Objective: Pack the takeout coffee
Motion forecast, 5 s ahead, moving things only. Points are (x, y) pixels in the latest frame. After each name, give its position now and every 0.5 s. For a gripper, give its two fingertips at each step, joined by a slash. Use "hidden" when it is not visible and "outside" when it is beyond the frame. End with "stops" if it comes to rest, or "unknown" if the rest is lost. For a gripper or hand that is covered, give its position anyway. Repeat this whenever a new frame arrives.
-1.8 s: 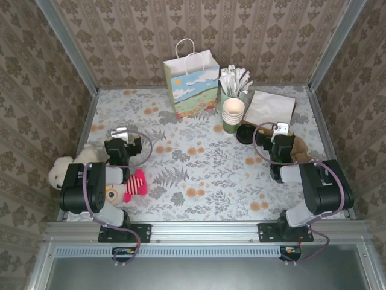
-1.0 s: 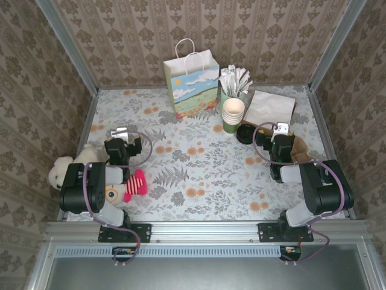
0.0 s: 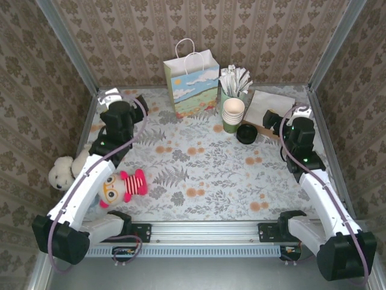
green paper cup: (233, 111) (233, 111) (233, 111) (232, 111) (230, 110) (229, 109) (229, 107) (230, 106) (229, 103) (229, 90) (210, 134)
robot's left gripper: (113, 109)/(136, 99) (148, 92)/(167, 82) (158, 80)/(171, 73) (157, 86)/(173, 78) (153, 85)/(171, 79) (158, 88)/(176, 85) (162, 93)/(180, 91) (162, 96)/(180, 94) (170, 96)/(186, 96) (171, 96)/(187, 96) (161, 109)/(179, 106)
robot's right gripper: (271, 112)/(293, 118) (261, 115)/(277, 127) (261, 110)/(278, 121) (241, 104)/(255, 109) (241, 103)/(245, 103) (239, 105)/(242, 105) (239, 104)/(240, 104) (240, 100)/(241, 100) (240, 99)/(240, 99) (242, 87)/(242, 87) (221, 129)/(221, 129)

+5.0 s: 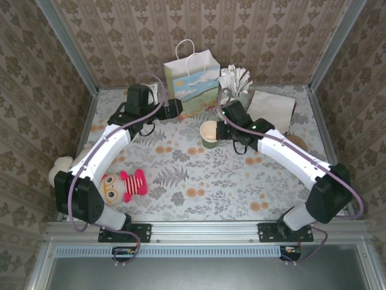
green paper cup: (210, 134) (205, 144) (206, 149) stops
robot's left gripper: (161, 109)/(180, 106) (155, 131)/(173, 122) (159, 145)/(178, 137) (163, 145)/(181, 137) (164, 144)/(182, 135) (165, 143)/(183, 135) (167, 138)/(184, 129) (170, 131)/(187, 124) (169, 134)/(186, 126) stops
robot's right gripper: (221, 128)/(222, 128) (213, 140)/(213, 140) (215, 142)/(215, 142) (217, 142)/(219, 142) (218, 142)/(223, 142) (213, 142)/(222, 141) (244, 125)/(264, 131) (252, 133)/(263, 135) (253, 130)/(259, 131) (254, 131)/(257, 131) (258, 124)/(260, 124)

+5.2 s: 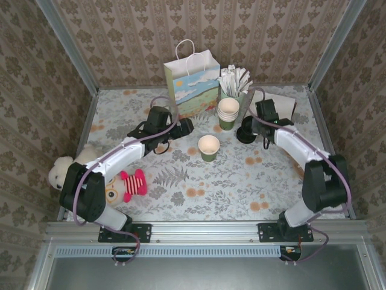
black cup lid: (251, 125) (233, 111) (220, 101) (216, 102) (216, 106) (217, 109) (215, 106) (208, 97) (199, 98) (190, 106) (184, 112)
robot's left gripper: (172, 132)/(190, 126) (194, 98)/(212, 102) (202, 95)/(216, 101) (210, 99)/(212, 100) (212, 103)/(214, 104) (212, 105)/(214, 106) (210, 105)/(216, 113) (179, 100)/(191, 106) (159, 97)/(169, 91) (168, 98)/(172, 97) (172, 109)/(175, 112)
robot's right gripper: (261, 126)/(262, 126) (243, 112)/(244, 112) (230, 98)/(231, 98) (220, 101)/(228, 101) (224, 104)/(231, 101) (224, 106)/(226, 105) (226, 105)/(227, 104) (220, 88)/(221, 86) (200, 89)/(201, 87) (186, 104)/(187, 103) (184, 112)/(184, 112)

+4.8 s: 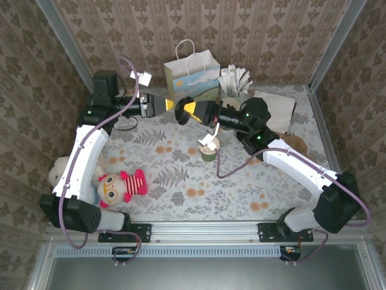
black cup lid: (184, 111) (184, 115) (182, 119) (181, 120) (181, 123) (181, 126) (185, 131) (203, 137) (209, 139) (209, 140) (209, 142)
robot's left gripper: (170, 104)/(173, 104) (173, 111)/(175, 115) (176, 113)/(177, 117) (176, 116)/(177, 117) (175, 117)/(175, 117) (162, 115)/(162, 115) (177, 134)/(177, 134) (196, 135)/(196, 135) (201, 136)/(201, 136) (202, 137)/(202, 137) (201, 140)/(201, 140)
robot's right gripper: (185, 109)/(185, 108) (185, 114)/(186, 114) (182, 117)/(182, 116) (179, 117)/(179, 117) (177, 121)/(178, 118) (206, 132)/(219, 109) (214, 123)/(236, 123) (222, 135)/(239, 142) (224, 137)/(237, 145) (220, 139)/(229, 146) (220, 140)/(228, 146)

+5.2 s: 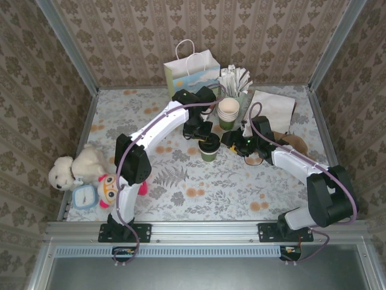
green paper cup: (209, 148) (209, 148) (208, 148) (208, 148) (208, 148) (207, 148) (207, 148) (209, 148) (213, 149) (215, 152) (215, 152)
black cup lid: (209, 143) (210, 144) (209, 145) (208, 145) (208, 144) (207, 144) (207, 144) (209, 144) (213, 145) (215, 148) (215, 148)
robot's left gripper: (202, 140)/(202, 140) (203, 142)/(203, 142) (202, 141)/(202, 141) (201, 142)/(201, 142) (201, 140)/(201, 140) (200, 140)/(200, 140) (200, 141)/(200, 141) (201, 142)/(201, 142) (206, 141)/(206, 141) (210, 143)/(210, 143) (210, 145)/(210, 145)

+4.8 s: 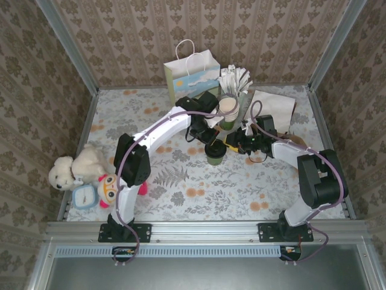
green paper cup: (215, 152) (215, 152) (214, 146) stops
black cup lid: (215, 149) (215, 147) (213, 142) (215, 140) stops
robot's left gripper: (210, 144)/(210, 144) (209, 143)/(209, 143) (205, 139)/(205, 139) (209, 137)/(209, 137) (209, 137)/(210, 137) (209, 136)/(209, 136) (211, 133)/(211, 133) (209, 137)/(209, 137) stops
robot's right gripper: (223, 144)/(227, 147) (223, 139)/(230, 146) (217, 143)/(228, 152) (217, 143)/(227, 150) (218, 147)/(228, 153) (217, 145)/(228, 150) (219, 141)/(229, 150) (219, 134)/(228, 144) (217, 137)/(224, 147) stops

